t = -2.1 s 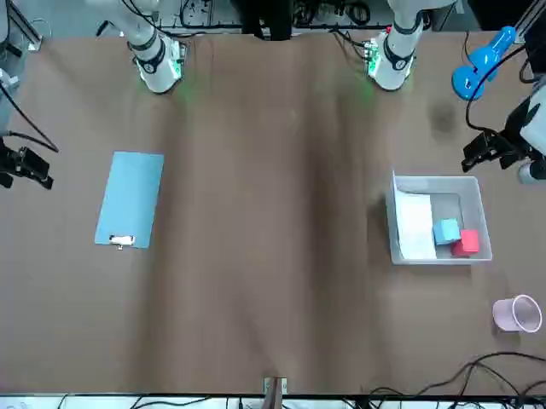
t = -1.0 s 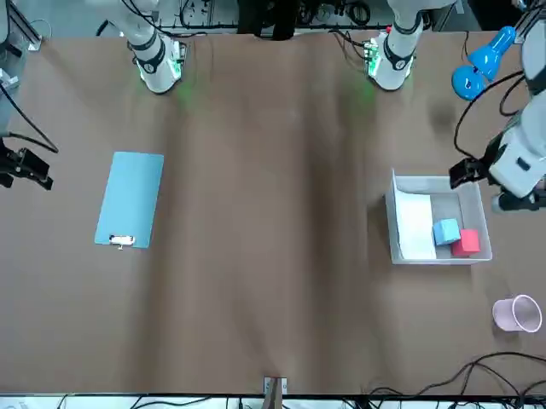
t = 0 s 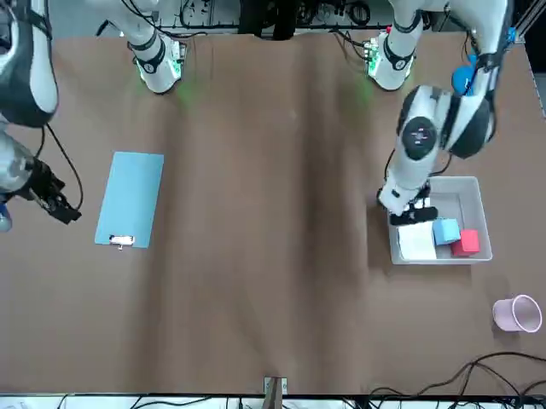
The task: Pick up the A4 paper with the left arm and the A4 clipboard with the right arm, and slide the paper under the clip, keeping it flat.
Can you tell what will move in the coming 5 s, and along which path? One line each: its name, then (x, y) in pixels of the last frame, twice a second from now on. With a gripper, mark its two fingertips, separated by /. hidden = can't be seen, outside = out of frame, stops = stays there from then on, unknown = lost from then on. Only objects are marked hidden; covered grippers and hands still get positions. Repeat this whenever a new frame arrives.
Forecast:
white paper sheet: (413, 222) (413, 222) (414, 222) (418, 220) (424, 215) (434, 203) (439, 194) (436, 188) (437, 183) (439, 183) (443, 183)
left gripper: (67, 223)/(80, 215) (79, 237)/(93, 230) (99, 248)/(111, 242) (109, 256)/(119, 250) (112, 260)/(120, 253) (112, 264)/(119, 257) (109, 266)/(116, 259) (111, 263)/(119, 256) (113, 260)/(121, 254) (115, 262)/(123, 255) (119, 268)/(127, 260)
right gripper: (383, 205)/(394, 203) (379, 218)/(398, 213) (387, 217)/(397, 213) (399, 211)/(403, 208) (409, 203)/(412, 200) (416, 196)/(418, 191) (431, 192)/(428, 185) (434, 186)/(430, 178) (439, 182)/(436, 175) (444, 184)/(440, 176) (449, 186)/(445, 179)

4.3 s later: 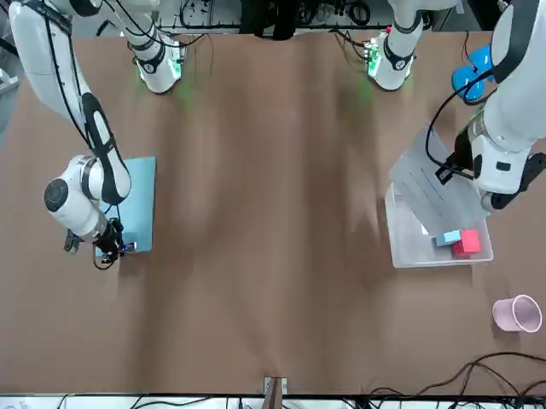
blue clipboard: (127, 206) (131, 205) (134, 204) (153, 203) (194, 203) (239, 200) (273, 201) (284, 201) (285, 202) (284, 201) (284, 215)
white paper sheet: (438, 182) (441, 183) (445, 184) (449, 184) (455, 185) (459, 183) (453, 184) (441, 185) (433, 183) (410, 205) (409, 205)
left gripper: (113, 259)/(122, 253) (118, 265)/(126, 258) (122, 271)/(129, 264) (145, 274)/(151, 265) (195, 269)/(200, 261) (240, 262)/(244, 254) (273, 255)/(276, 248) (285, 252)/(287, 245) (286, 256)/(287, 249) (284, 267)/(285, 258) (281, 266)/(283, 259)
right gripper: (442, 183)/(438, 176) (447, 185)/(443, 178) (452, 188)/(448, 180) (459, 190)/(455, 182) (469, 191)/(464, 183) (477, 191)/(471, 184) (471, 193)/(465, 186) (456, 193)/(451, 186) (450, 194)/(445, 187) (431, 214)/(426, 208) (431, 216)/(426, 210)

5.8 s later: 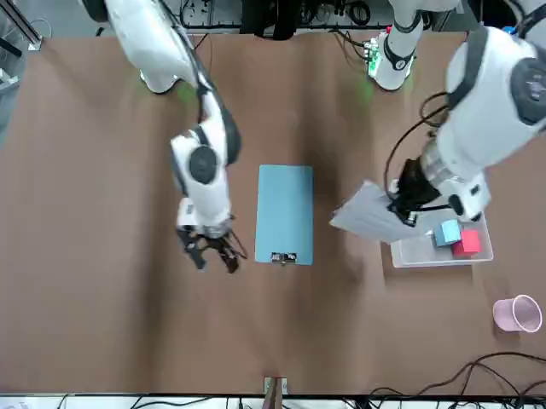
white paper sheet: (384, 214) (330, 223) (311, 223) (296, 220) (288, 210) (305, 219) (303, 247) (296, 252) (290, 246) (289, 235) (287, 219)
left gripper: (231, 273)/(236, 265) (165, 239)/(172, 228) (107, 206)/(111, 196) (62, 172)/(65, 163) (38, 139)/(42, 130) (49, 155)/(53, 146) (60, 174)/(63, 164) (67, 188)/(71, 178) stops
right gripper: (412, 226)/(407, 221) (340, 226)/(338, 221) (317, 227)/(316, 222) (299, 221)/(298, 216) (287, 206)/(287, 201) (307, 225)/(307, 220) (307, 239)/(307, 234) (296, 244)/(296, 239) (288, 224)/(288, 219) (286, 209)/(286, 204) (283, 197)/(283, 192)

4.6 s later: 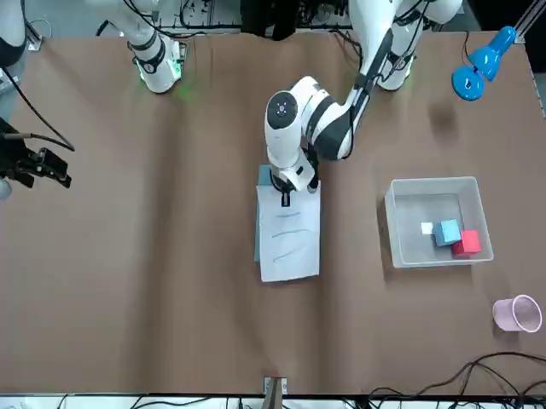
white paper sheet: (288, 232) (286, 215) (286, 209) (288, 217) (285, 218) (284, 219) (283, 216) (285, 216) (285, 213) (285, 208) (285, 206)
right gripper: (286, 206)/(286, 201) (283, 194)/(283, 189) (283, 193)/(283, 188) (288, 204)/(288, 199) (285, 207)/(285, 202) (283, 208)/(283, 202) (278, 203)/(278, 197) (277, 203)/(279, 196) (277, 205)/(279, 195) (284, 199)/(285, 188) (310, 197)/(310, 188)

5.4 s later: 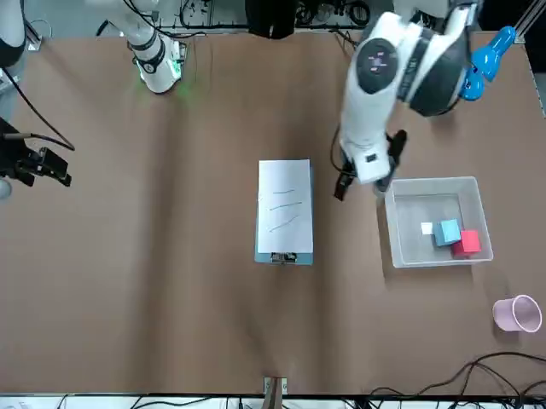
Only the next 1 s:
right gripper: (340, 200)/(339, 193) (399, 203)/(394, 196) (449, 186)/(444, 178)

